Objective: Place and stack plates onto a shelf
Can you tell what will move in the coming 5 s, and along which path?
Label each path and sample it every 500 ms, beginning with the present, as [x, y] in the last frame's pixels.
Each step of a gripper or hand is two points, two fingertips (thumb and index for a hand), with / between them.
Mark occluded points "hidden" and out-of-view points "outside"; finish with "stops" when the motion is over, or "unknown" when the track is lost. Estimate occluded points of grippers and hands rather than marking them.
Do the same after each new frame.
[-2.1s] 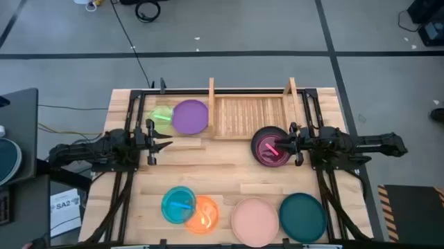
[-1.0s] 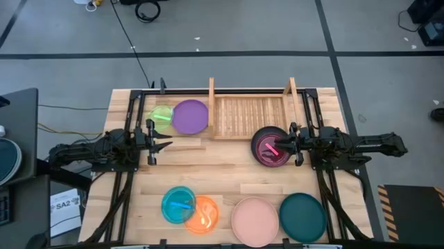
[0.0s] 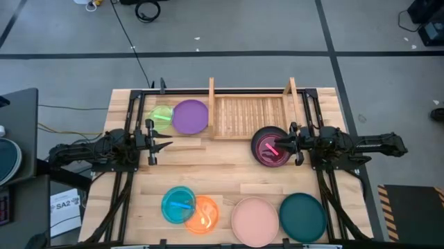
robot's right gripper: [275, 143]/[274, 140] [280, 138]/[278, 133] [281, 133]/[280, 125] [265, 131]/[265, 123] [258, 127]/[259, 120] [258, 133]/[259, 126] [262, 139]/[262, 132] [264, 140]/[263, 134] [266, 140]/[266, 135] stops

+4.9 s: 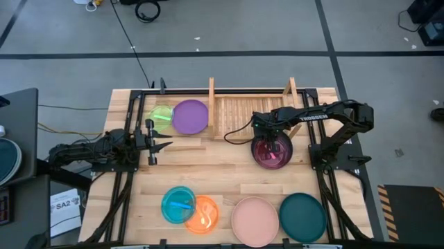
translucent pink plate: [271, 153] [271, 153] [271, 153] [268, 150] [256, 138] [238, 119] [231, 104] [232, 111] [231, 114] stops
robot's right gripper: [267, 138]/[267, 137] [267, 138]/[267, 137] [269, 139]/[269, 139] [268, 134]/[268, 134] [258, 124]/[258, 124] [244, 103]/[244, 103] [240, 90]/[240, 90] [239, 99]/[239, 99] [236, 100]/[236, 100] stops

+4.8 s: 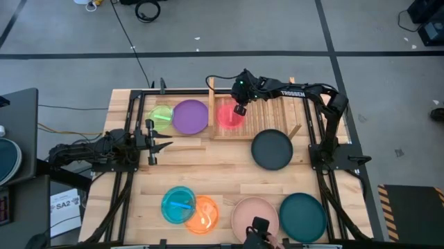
robot's left gripper: [173, 137]/[173, 142] [173, 137]/[173, 142] [173, 137]/[173, 142] [171, 130]/[171, 134] [160, 114]/[162, 118] [160, 111]/[164, 114] [163, 117]/[166, 121] [164, 123]/[168, 128] [165, 123]/[170, 127] [165, 123]/[169, 127] [166, 124]/[167, 125]

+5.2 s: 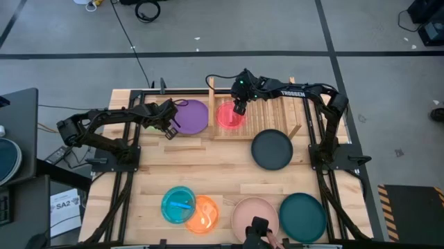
translucent green plate: [160, 118] [160, 117] [160, 116] [162, 114] [166, 113] [172, 112] [178, 113] [184, 120] [189, 132] [192, 148] [192, 161]
human hand: [261, 244]/[268, 232] [261, 244]/[268, 232] [261, 244]/[268, 232] [262, 244]/[269, 232] [264, 245]/[271, 233] [272, 248]/[278, 240] outside outside outside outside outside
robot's left gripper: [166, 124]/[166, 125] [166, 124]/[166, 124] [165, 121]/[165, 121] [166, 117]/[166, 117] [167, 118]/[168, 118] [171, 115]/[171, 115] [177, 116]/[177, 116] [180, 121]/[180, 121] [183, 135]/[183, 135] [182, 154]/[182, 154] [180, 165]/[180, 165]
robot's right gripper: [234, 102]/[236, 95] [234, 102]/[236, 95] [234, 102]/[236, 95] [234, 101]/[237, 95] [236, 99]/[239, 93] [237, 90]/[241, 84] [230, 89]/[232, 82] [216, 107]/[215, 98] [213, 119]/[212, 110] [213, 133]/[211, 124] [210, 148]/[207, 139]

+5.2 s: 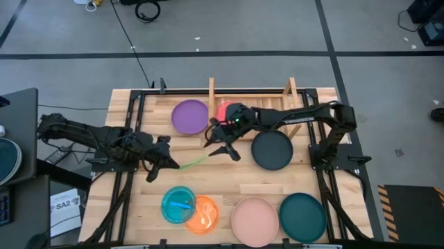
translucent green plate: [192, 164] [192, 165] [192, 165] [192, 165] [192, 165] [194, 161] [208, 140] [222, 120] [233, 104] [231, 108] [230, 111]
robot's right gripper: [209, 156]/[205, 148] [208, 165]/[203, 158] [205, 166]/[201, 161] [203, 164]/[203, 163] [203, 164]/[203, 163] [209, 165]/[209, 165] [237, 159]/[237, 159] [245, 114]/[245, 114] [236, 111]/[236, 110] [234, 114]/[234, 114] [232, 116]/[233, 116]

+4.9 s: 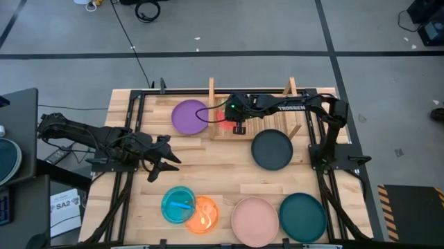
robot's right gripper: [232, 116]/[233, 116] [232, 117]/[233, 115] [232, 119]/[233, 113] [232, 121]/[232, 114] [231, 123]/[231, 117] [236, 125]/[236, 119] [251, 125]/[251, 118] [258, 130]/[257, 123] [261, 134]/[261, 128] stops

